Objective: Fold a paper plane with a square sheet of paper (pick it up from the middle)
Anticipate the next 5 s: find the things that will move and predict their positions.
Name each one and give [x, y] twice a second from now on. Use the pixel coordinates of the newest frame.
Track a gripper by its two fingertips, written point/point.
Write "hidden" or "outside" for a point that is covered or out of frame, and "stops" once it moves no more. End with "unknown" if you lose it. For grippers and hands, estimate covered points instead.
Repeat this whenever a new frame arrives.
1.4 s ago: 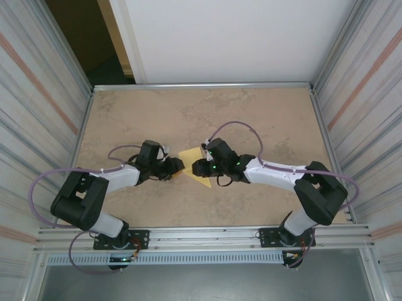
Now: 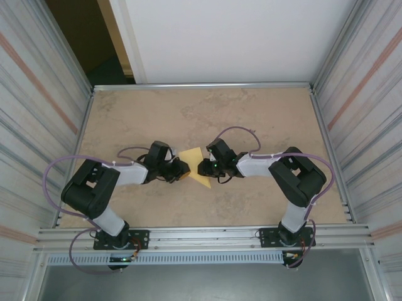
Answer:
robot's left gripper: [189, 173]/[191, 171] [191, 172]/[193, 170] [190, 172]/[192, 170] [182, 175]/[186, 172] [184, 174]/[186, 172] [185, 168]/[188, 166] [189, 168]/[190, 166] [190, 163]/[190, 163] stops

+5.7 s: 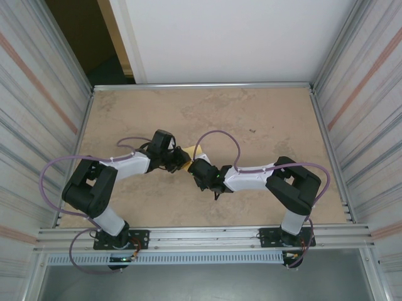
robot's left gripper: [189, 162]/[191, 161] [174, 152]/[179, 147] [182, 164]/[188, 159] [190, 167]/[194, 164] [193, 167]/[197, 164] [194, 168]/[199, 164] [194, 168]/[202, 163] [195, 168]/[204, 164] [194, 169]/[204, 164] [195, 168]/[205, 163] [194, 162]/[203, 157]

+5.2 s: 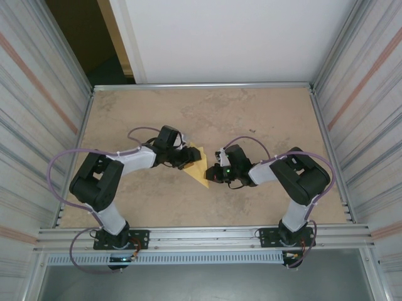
robot's left gripper: [194, 163]/[201, 159] [203, 160]/[205, 159] [202, 162]/[204, 161] stops

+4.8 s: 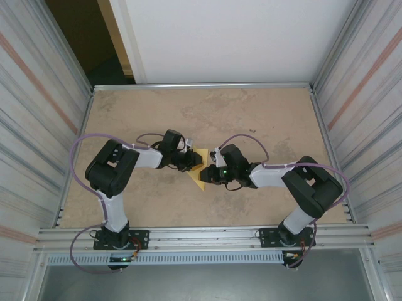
yellow folded paper sheet: [197, 166] [197, 166] [197, 166] [197, 166] [198, 168] [201, 172] stops
robot's left gripper: [202, 165]/[204, 164] [202, 165]/[204, 164] [202, 165]/[204, 164] [201, 165]/[203, 163] [197, 158]/[200, 157] [203, 166]/[205, 166] stops
robot's right gripper: [199, 177]/[201, 178] [198, 181]/[200, 181] [197, 181]/[199, 181] [198, 180]/[200, 181] [202, 184]/[204, 184] [209, 189]/[211, 188] [209, 189]/[211, 188] [209, 189]/[211, 189] [210, 187]/[214, 187] [207, 177]/[209, 178] [207, 181]/[208, 181]

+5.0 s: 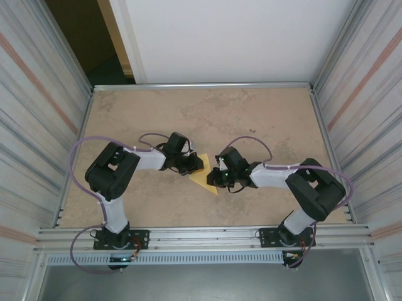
robot's left gripper: [202, 169]/[204, 168] [203, 167]/[204, 167] [207, 171]/[208, 170] [209, 175]/[210, 175] [207, 177]/[208, 177] [198, 164]/[199, 164] [182, 151]/[183, 151] [196, 152]/[197, 151] [200, 162]/[200, 162] stops

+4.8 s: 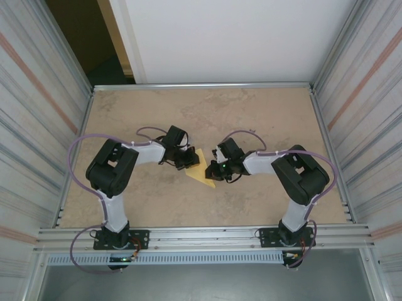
yellow folded paper sheet: [197, 167] [197, 167] [197, 167] [197, 167] [197, 167] [197, 167] [197, 167] [197, 167] [197, 165] [198, 153] [194, 132]
robot's left gripper: [198, 164]/[199, 164] [198, 164]/[198, 164] [198, 164]/[198, 164] [198, 164]/[199, 164] [199, 164]/[199, 164] [198, 164]/[199, 163] [191, 148]/[194, 145] [178, 159]/[183, 154] [178, 158]/[184, 153] [179, 145]/[184, 139] [190, 138]/[195, 135]
robot's right gripper: [206, 177]/[206, 177] [210, 182]/[210, 182] [213, 188]/[213, 188] [210, 176]/[210, 176] [207, 177]/[207, 177] [220, 188]/[220, 188] [212, 158]/[219, 160] [202, 158]/[208, 159] [202, 159]/[202, 159] [204, 137]/[204, 137] [201, 123]/[201, 123]

